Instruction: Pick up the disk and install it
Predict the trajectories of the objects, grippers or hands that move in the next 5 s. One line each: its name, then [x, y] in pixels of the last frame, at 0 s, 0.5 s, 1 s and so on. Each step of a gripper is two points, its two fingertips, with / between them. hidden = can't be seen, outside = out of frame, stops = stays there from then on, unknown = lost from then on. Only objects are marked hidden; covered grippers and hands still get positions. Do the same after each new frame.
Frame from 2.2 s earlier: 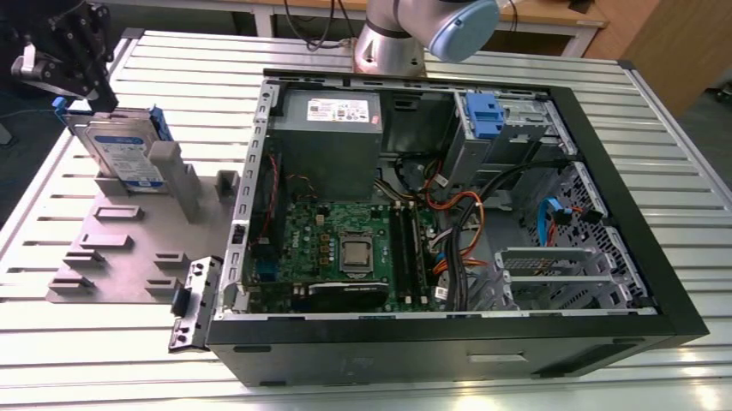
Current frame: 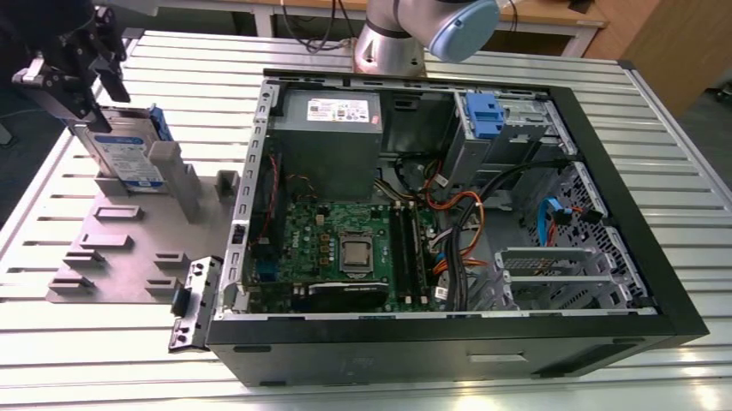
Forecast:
gripper: [124, 110]/[106, 137] [127, 115]/[110, 143] [130, 121]/[113, 148] [132, 122]/[115, 150] [134, 121]/[118, 148] [135, 121]/[118, 148] stops

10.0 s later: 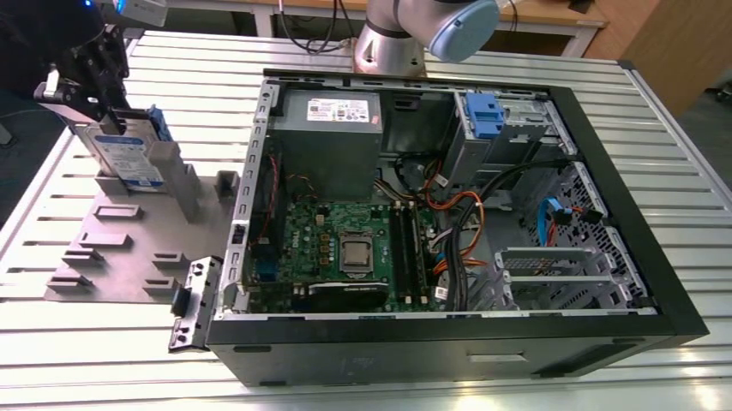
hard disk in blue caddy: [128, 152] [128, 152] [128, 152] [128, 151] [127, 150] [127, 149] [127, 148] [126, 147] [124, 142] [120, 136] [116, 127]
gripper: [128, 124]/[119, 140] [128, 126]/[120, 140] [128, 126]/[120, 140] [127, 125]/[119, 139] [126, 123]/[118, 137] [126, 123]/[118, 137] [126, 122]/[118, 136] [125, 121]/[117, 135] [122, 115]/[113, 129] [117, 106]/[108, 121] [111, 96]/[102, 110]

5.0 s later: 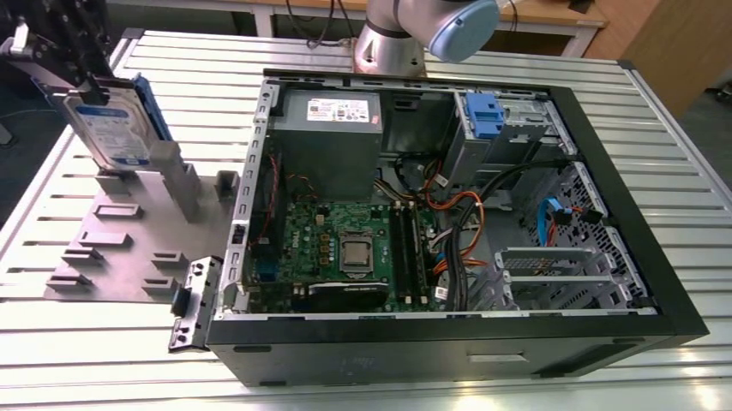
hard disk in blue caddy: [116, 127] [110, 116] [105, 106] [101, 97] [97, 91] [94, 84] [90, 77] [87, 71] [78, 58] [71, 46] [68, 42]
gripper: [111, 96]/[102, 110] [104, 83]/[95, 97] [96, 69]/[86, 83] [91, 60]/[81, 74] [91, 59]/[80, 73] [90, 57]/[79, 72] [84, 47]/[73, 61] [75, 30]/[63, 44] [64, 11]/[51, 24] outside/[40, 7] outside/[38, 2]

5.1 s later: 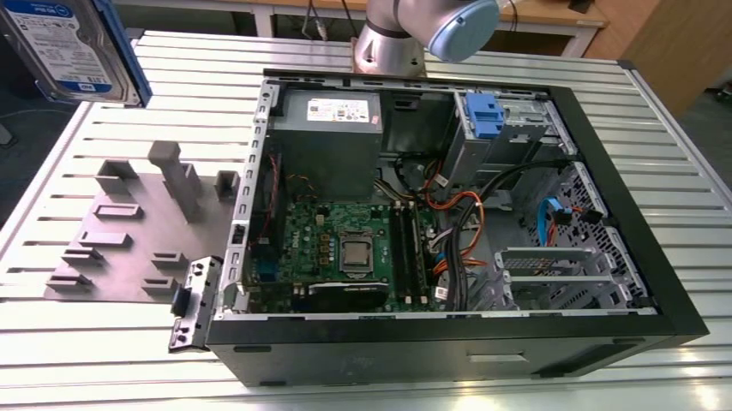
hard disk in blue caddy: [67, 41] [70, 41] [72, 41] [75, 41] [76, 41] [76, 39] [75, 37] [76, 35] [82, 36] [89, 36] [95, 37]
gripper: outside/[38, 2] outside/[38, 2] outside/[44, 2] outside/[48, 3] outside/[48, 2] outside outside outside outside outside outside

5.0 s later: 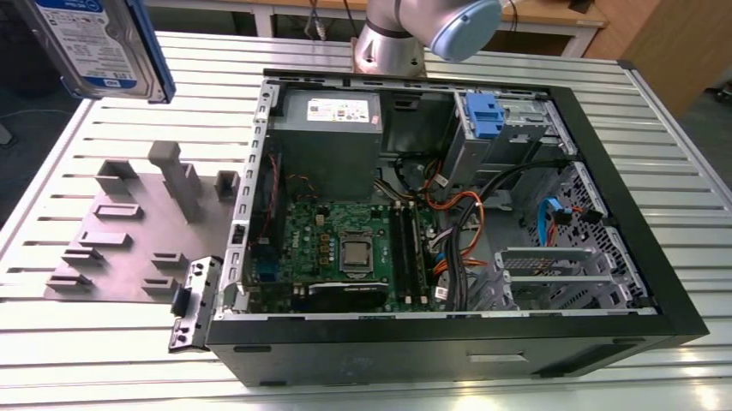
hard disk in blue caddy: [95, 37] [104, 37] [111, 37] [113, 37] [117, 36] [121, 34] [126, 33] [130, 32] [137, 31] [154, 33] [170, 34]

